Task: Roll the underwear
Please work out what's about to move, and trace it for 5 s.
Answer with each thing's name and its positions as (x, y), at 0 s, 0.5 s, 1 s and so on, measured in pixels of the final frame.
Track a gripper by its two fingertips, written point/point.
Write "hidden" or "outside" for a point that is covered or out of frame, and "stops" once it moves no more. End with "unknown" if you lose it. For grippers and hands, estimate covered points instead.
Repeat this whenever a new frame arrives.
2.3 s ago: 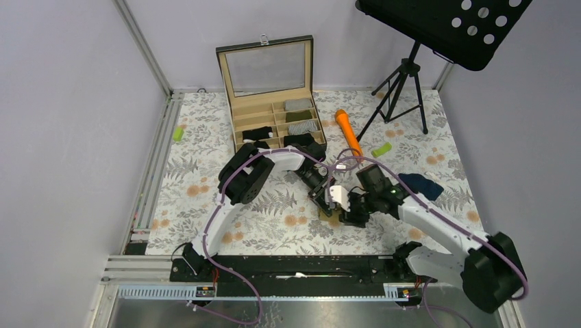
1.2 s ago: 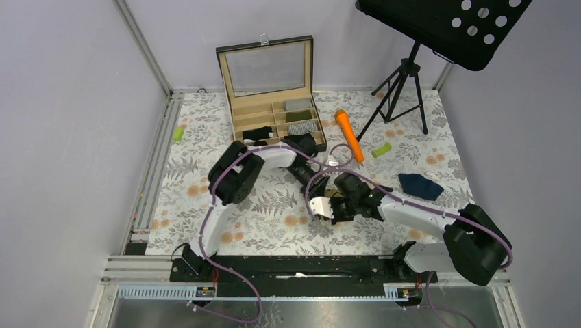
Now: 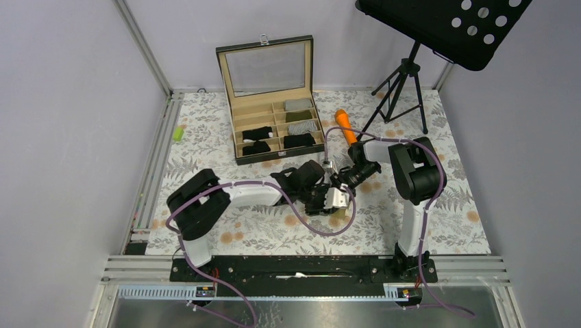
robot's left gripper: (329, 205)/(328, 215) (329, 209)/(329, 212) (330, 211)/(330, 212) (336, 215)/(336, 215) (338, 211)/(339, 211) (337, 211)/(338, 211) (337, 210)/(337, 210) (299, 184)/(303, 188) (302, 188)/(304, 203) (332, 205)/(330, 217) (334, 212)/(332, 219)
robot's right gripper: (332, 210)/(332, 210) (332, 211)/(332, 210) (338, 201)/(340, 198) (377, 132)/(387, 123) (372, 205)/(377, 196) (353, 225)/(350, 211) (344, 220)/(342, 209) (340, 217)/(339, 215) (338, 214)/(338, 213) (336, 219)/(336, 219) (336, 219)/(336, 219)

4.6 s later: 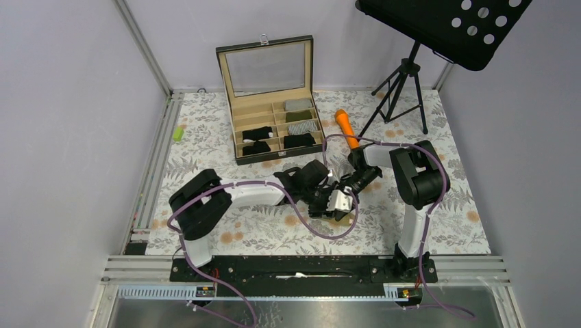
robot's left gripper: (334, 206)/(332, 218) (334, 215)/(333, 218) (335, 216)/(334, 216) (342, 215)/(342, 216) (341, 213)/(341, 213) (340, 214)/(341, 214) (340, 214)/(340, 214) (309, 187)/(314, 191) (273, 168)/(280, 183) (306, 202)/(305, 220) (331, 206)/(329, 223)
robot's right gripper: (336, 219)/(336, 219) (336, 220)/(336, 218) (351, 163)/(355, 155) (384, 171)/(402, 157) (379, 216)/(385, 200) (351, 224)/(348, 205) (347, 222)/(344, 210) (344, 221)/(343, 218) (338, 225)/(337, 222) stops

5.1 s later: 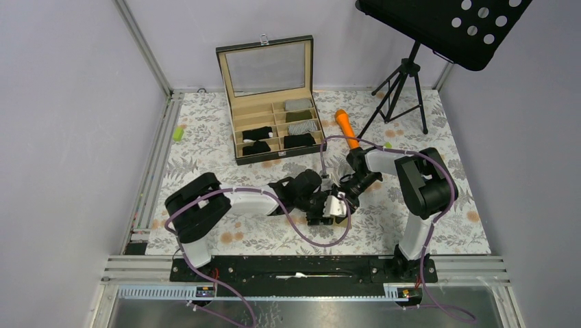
olive underwear: (333, 219) (336, 217) (299, 148) (263, 95) (261, 109) (256, 111) stops
robot's left gripper: (333, 208)/(331, 223) (334, 212)/(333, 215) (288, 140)/(289, 144) (257, 96)/(258, 99) (256, 106)/(257, 109) (244, 111)/(245, 116) (244, 102)/(249, 114) (245, 74)/(254, 88) (257, 122)/(270, 136) (262, 161)/(272, 174) (251, 155)/(264, 168)
robot's right gripper: (337, 221)/(337, 219) (339, 218)/(340, 212) (358, 193)/(365, 176) (361, 201)/(369, 187) (362, 203)/(371, 188) (363, 204)/(372, 190) (365, 205)/(373, 191) (364, 195)/(376, 179) (365, 179)/(385, 165) (394, 193)/(407, 187) (395, 188)/(407, 182)

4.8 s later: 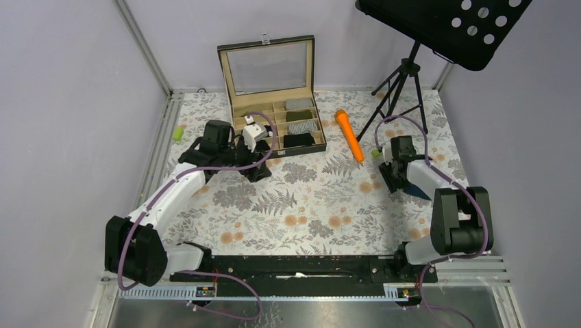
navy underwear with white trim: (420, 186) (420, 186) (420, 186) (420, 186) (411, 187) (375, 192) (324, 202) (328, 212) stops
robot's left gripper: (260, 160)/(271, 173) (219, 133)/(238, 136) (215, 131)/(235, 131) (218, 133)/(237, 133) (220, 135)/(239, 136) (224, 135)/(241, 136) (233, 140)/(249, 143) (277, 174)/(287, 183) (283, 188)/(289, 200) (295, 201)/(290, 214) (297, 207)/(297, 207)
robot's right gripper: (395, 189)/(407, 183) (396, 183)/(407, 178) (400, 182)/(404, 180) (401, 182)/(401, 182) (396, 186)/(396, 186) (355, 170)/(355, 170) (357, 190)/(362, 188) (356, 186)/(363, 183) (339, 194)/(344, 189) (343, 181)/(349, 175) (353, 177)/(359, 172)

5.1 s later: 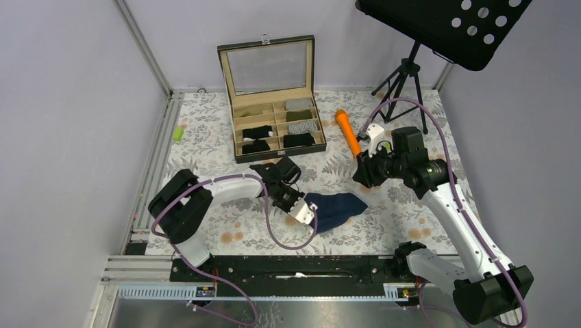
navy underwear with white trim: (328, 212) (305, 207) (301, 194) (300, 192) (295, 189) (291, 187) (290, 187) (287, 186) (284, 174) (287, 193) (297, 221)
robot's left gripper: (296, 207)/(296, 207) (284, 202)/(283, 203) (316, 163)/(316, 164) (282, 157)/(283, 157) (274, 165)/(275, 165) (278, 160)/(278, 160) (277, 162)/(278, 162) (276, 165)/(276, 165) (253, 157)/(253, 157) (247, 182)/(247, 182) (269, 200)/(269, 201)
robot's right gripper: (353, 177)/(359, 172) (353, 181)/(359, 176) (359, 174)/(364, 171) (339, 186)/(343, 181) (291, 219)/(291, 209) (277, 224)/(276, 216) (276, 224)/(276, 215) (273, 210)/(273, 210) (303, 155)/(303, 155) (325, 180)/(325, 180) (331, 201)/(331, 201)

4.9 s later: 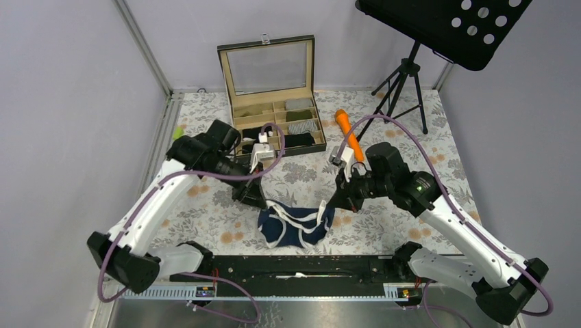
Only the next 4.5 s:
navy underwear with white trim: (295, 224) (311, 206) stops
robot's left gripper: (268, 206)/(268, 207) (263, 174)/(280, 173) (277, 167)/(289, 181) (282, 166)/(279, 188) (287, 174)/(279, 189) (296, 161)/(293, 170) (289, 155)/(291, 168) (282, 174)/(285, 185) (272, 193)/(277, 202) (254, 146)/(277, 161)
robot's right gripper: (328, 203)/(328, 203) (341, 180)/(350, 177) (343, 182)/(347, 181) (345, 193)/(346, 193) (345, 195)/(347, 195) (346, 194)/(348, 194) (347, 187)/(350, 187) (348, 189)/(351, 189) (349, 186)/(351, 186) (344, 166)/(351, 165)

